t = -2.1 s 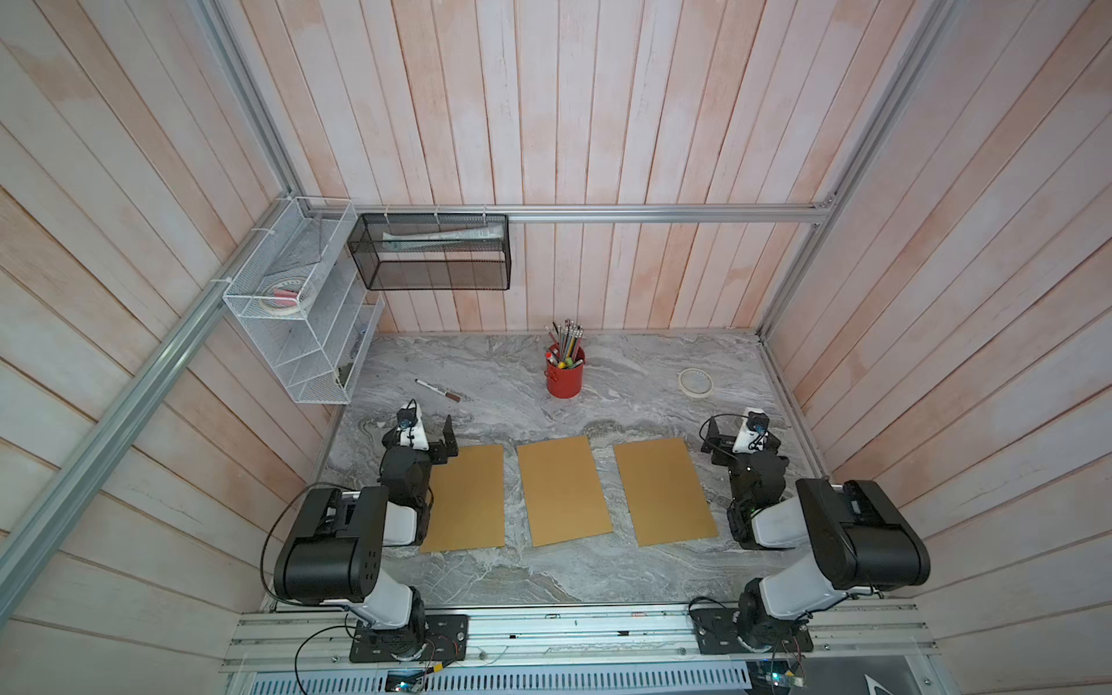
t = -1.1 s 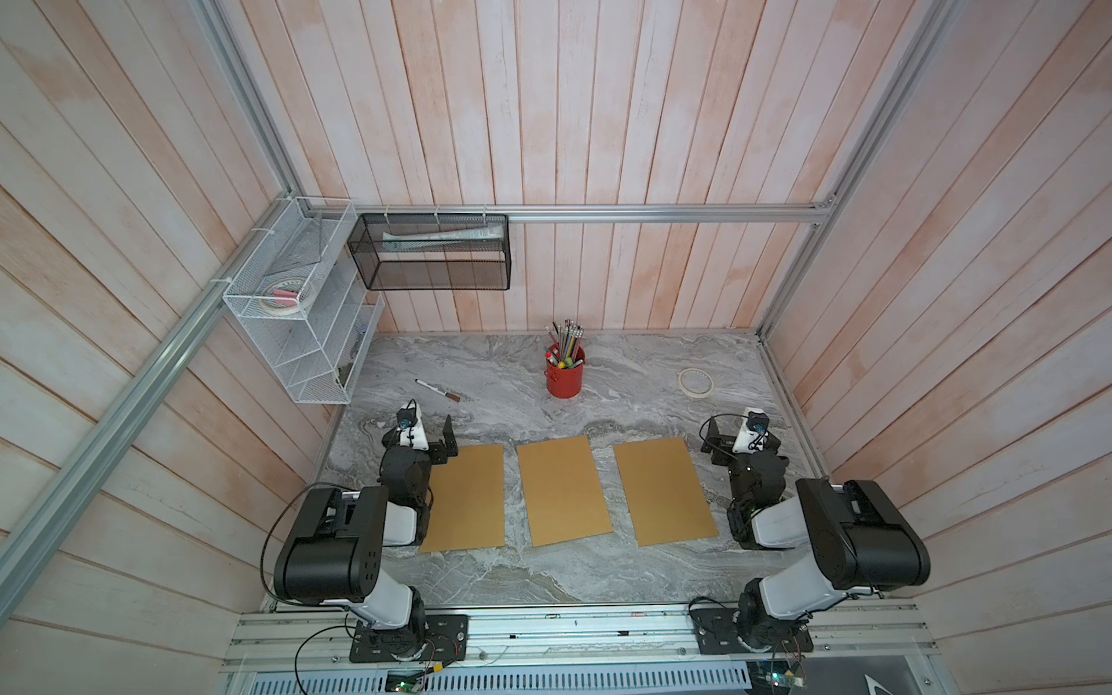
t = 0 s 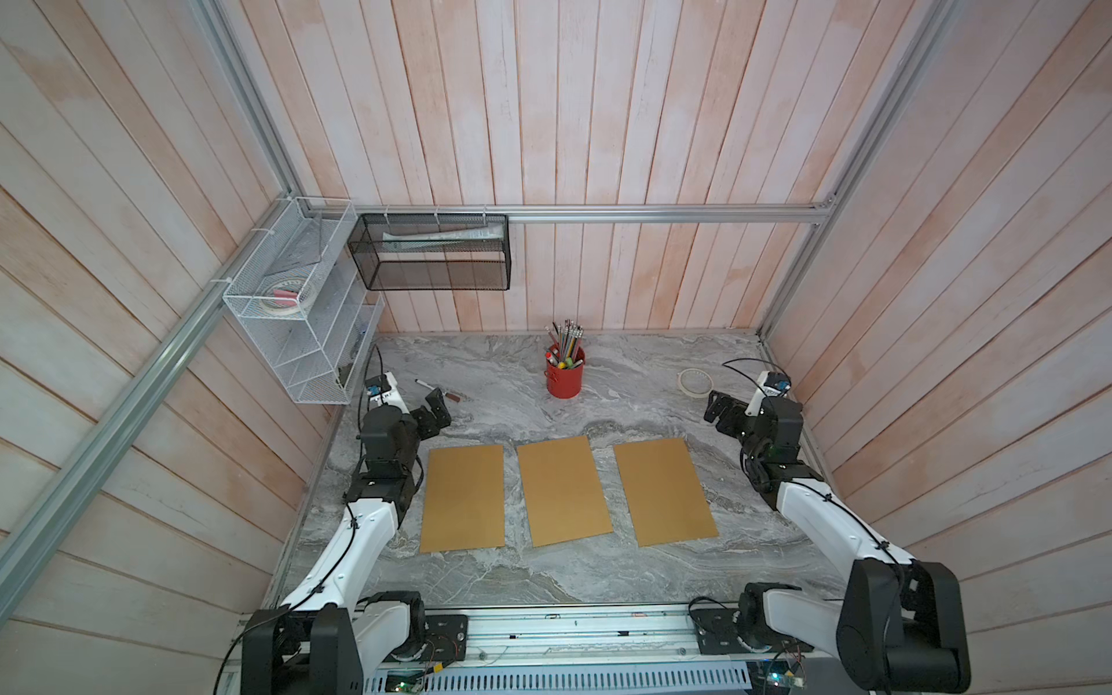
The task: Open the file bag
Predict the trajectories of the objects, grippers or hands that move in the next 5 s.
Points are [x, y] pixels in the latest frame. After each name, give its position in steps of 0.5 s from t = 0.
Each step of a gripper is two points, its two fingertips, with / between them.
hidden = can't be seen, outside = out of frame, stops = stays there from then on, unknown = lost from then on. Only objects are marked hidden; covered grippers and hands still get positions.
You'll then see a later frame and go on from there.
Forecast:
brown paper file bag: [563, 490] [563, 490] [563, 490] [563, 490] [562, 490] [559, 491] [557, 492] [549, 492] [546, 491] [548, 482] [552, 465]
robot's left gripper: [399, 405]/[439, 391] [440, 434]/[479, 418] [501, 463]/[539, 451] [523, 473]/[551, 463] [525, 481]/[547, 472] [526, 483]/[543, 476] [530, 479]/[545, 472] [532, 476]/[547, 470] [533, 475]/[548, 468] [531, 467]/[559, 455] [537, 433]/[570, 425]
robot's right gripper: [714, 393]/[751, 408] [637, 407]/[669, 413] [609, 432]/[629, 435] [587, 452]/[603, 453] [582, 467]/[597, 468] [584, 472]/[599, 474] [580, 473]/[593, 475] [577, 478]/[584, 480] [575, 479]/[578, 481] [577, 473]/[577, 473] [582, 452]/[583, 452]

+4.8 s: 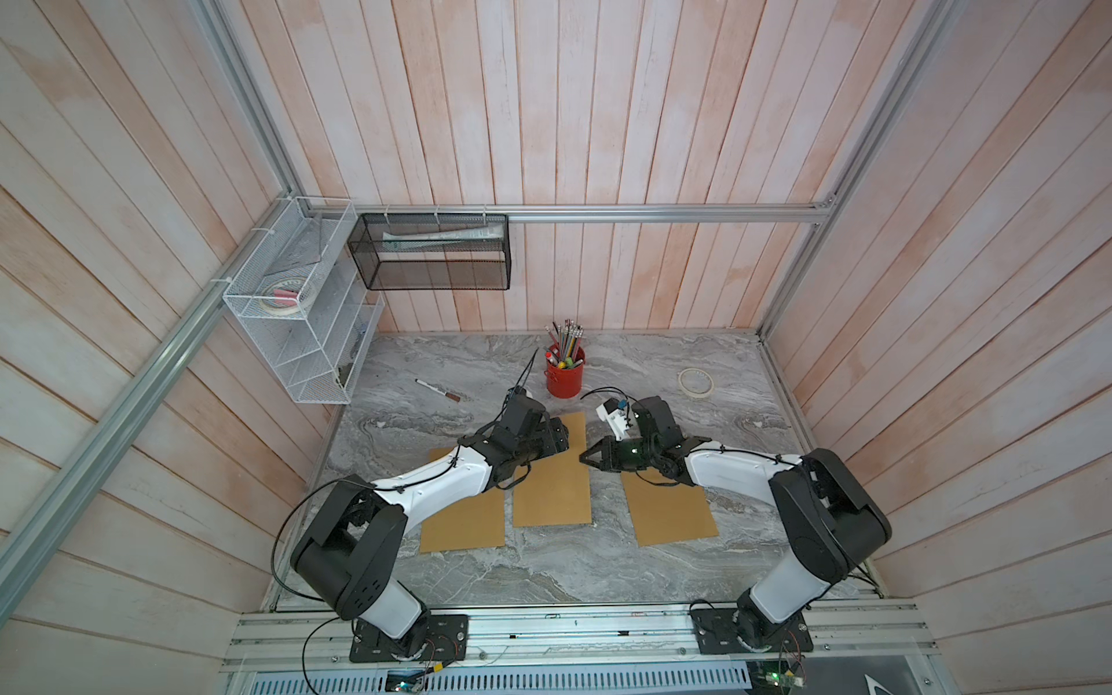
brown paper file bag: [551, 471] [555, 456] [559, 444] [563, 434] [567, 424] [569, 417] [571, 411] [558, 411] [572, 422] [593, 437] [594, 438]
robot's left gripper: [535, 443]/[566, 433] [546, 416]/[580, 409] [560, 403]/[586, 400] [568, 390]/[587, 388] [572, 383]/[584, 382] [574, 378]/[578, 378] [570, 371]/[570, 371] [538, 372]/[538, 372] [538, 386]/[538, 386] [559, 396]/[559, 396] [557, 396]/[557, 396]
robot's right gripper: [580, 459]/[581, 459] [582, 446]/[582, 446] [580, 433]/[580, 433] [580, 426]/[580, 426] [576, 417]/[576, 417] [572, 413]/[573, 413] [562, 408]/[572, 405] [590, 410]/[601, 406] [623, 401]/[633, 400] stops

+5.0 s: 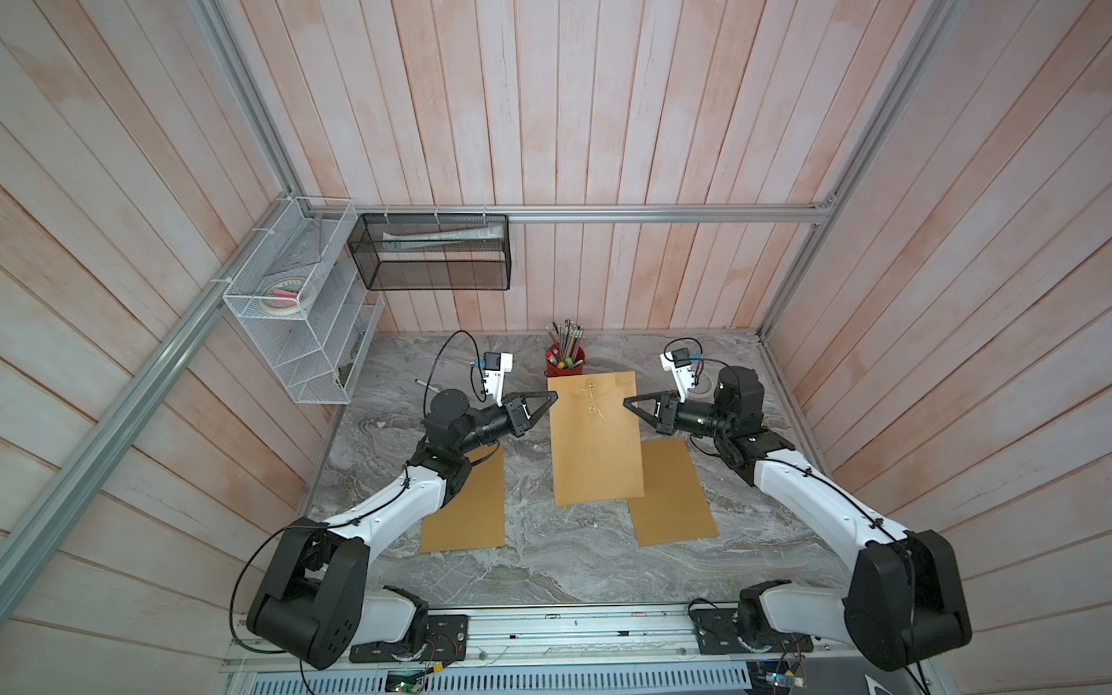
robot's right gripper: [624, 402]/[624, 402] [621, 401]/[621, 401] [620, 399]/[620, 399] [631, 402]/[636, 401] [611, 410]/[617, 408] [585, 411]/[591, 409] [582, 414]/[587, 412] [584, 413]/[584, 413] [585, 412]/[585, 412] [586, 401]/[586, 401] [586, 394]/[586, 394]

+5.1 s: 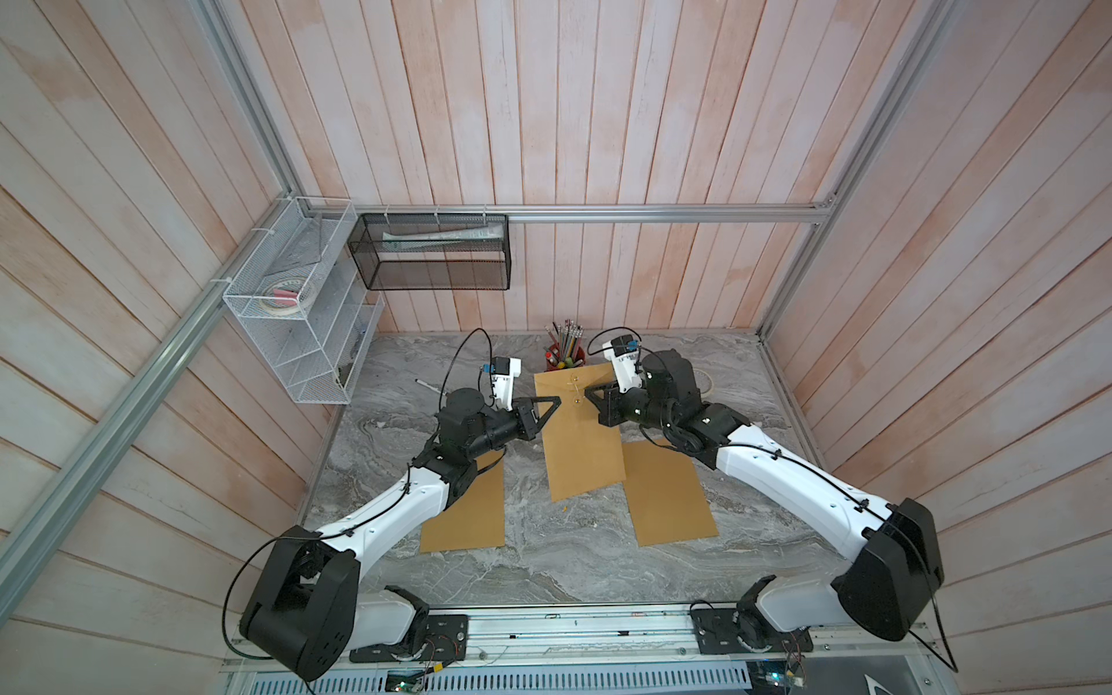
robot's right gripper: [586, 392]/[586, 392] [581, 385]/[581, 384] [564, 388]/[564, 388] [560, 393]/[560, 393] [566, 411]/[566, 411] [571, 417]/[571, 417] [580, 415]/[581, 415] [599, 404]/[599, 404] [605, 395]/[606, 395] [607, 379]/[607, 379] [604, 368]/[604, 368]

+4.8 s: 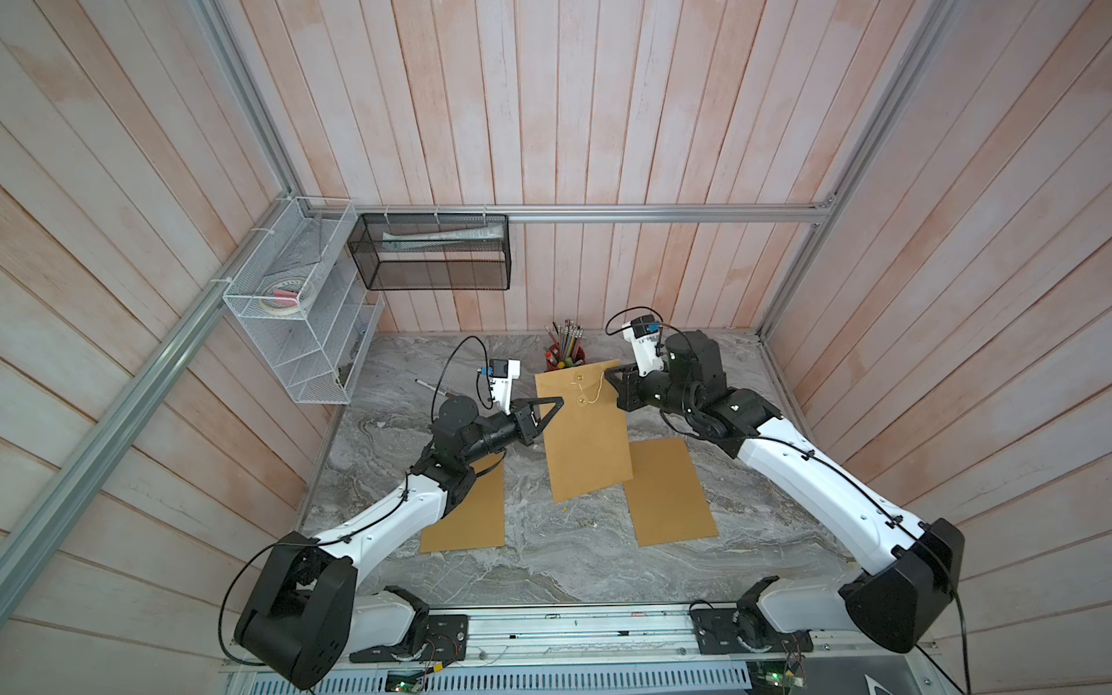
brown paper file bag: [586, 431] [589, 434] [589, 432] [588, 430] [586, 425] [583, 421] [579, 415] [573, 409] stops
robot's left gripper: [562, 401]/[562, 401] [565, 404]/[566, 404] [566, 403]/[567, 403] [567, 402]/[567, 402] [567, 400]/[567, 400] [560, 393]/[560, 393] [553, 386]/[553, 386] [550, 382]/[550, 382] stops
robot's right gripper: [606, 374]/[606, 374] [596, 361]/[596, 361] [575, 363]/[575, 363] [556, 364]/[556, 363] [549, 367]/[549, 366] [553, 377]/[554, 377] [560, 395]/[560, 395] [568, 415]/[568, 415] [578, 422]/[578, 422] [589, 429]/[589, 429] [611, 418]/[611, 418]

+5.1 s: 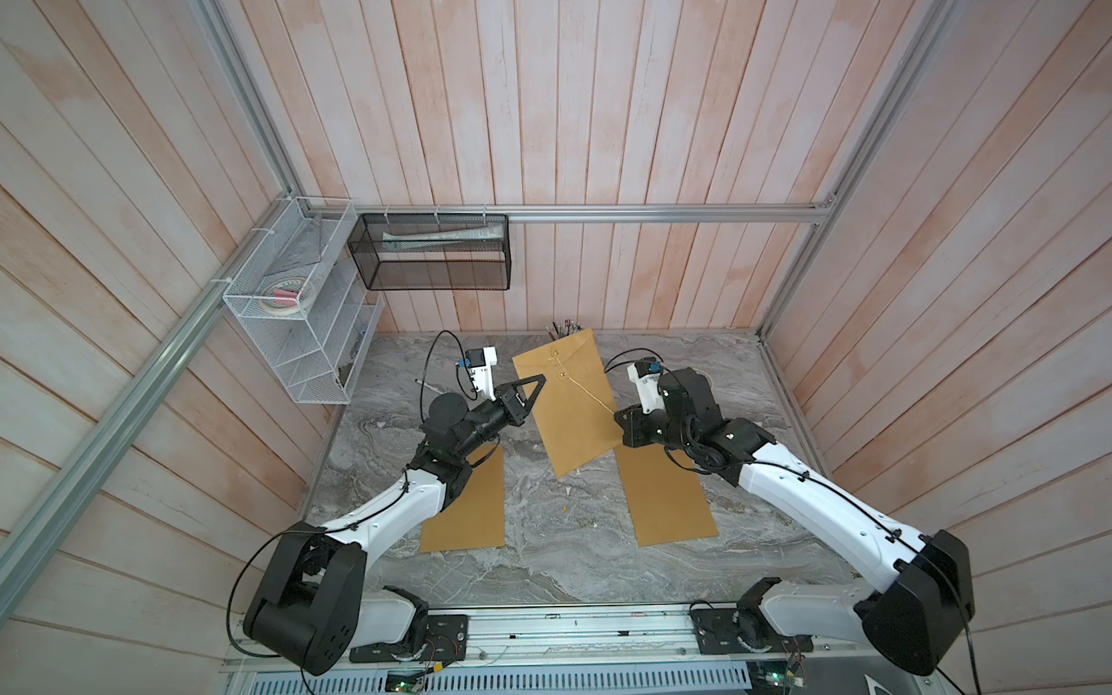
brown paper file bag: [570, 403] [573, 415] [581, 428] [589, 436] [592, 440] [592, 440] [592, 436] [584, 427] [575, 415] [571, 410] [567, 400]
robot's left gripper: [543, 378]/[543, 378] [547, 387]/[547, 387] [556, 401]/[557, 401] [565, 406]/[565, 407] [568, 410]/[569, 410] [570, 410]/[570, 410] [568, 406]/[568, 406] [558, 396]/[559, 396] [550, 389]/[550, 389] [545, 385]/[545, 385] [541, 377]/[541, 377]
robot's right gripper: [616, 416]/[616, 416] [621, 391]/[621, 391] [613, 368]/[614, 368] [600, 354]/[600, 354] [575, 344]/[576, 344] [548, 348]/[548, 348] [533, 351]/[533, 351] [554, 372]/[554, 372] [567, 410]/[567, 410] [576, 433]/[576, 433] [583, 444]/[583, 444]

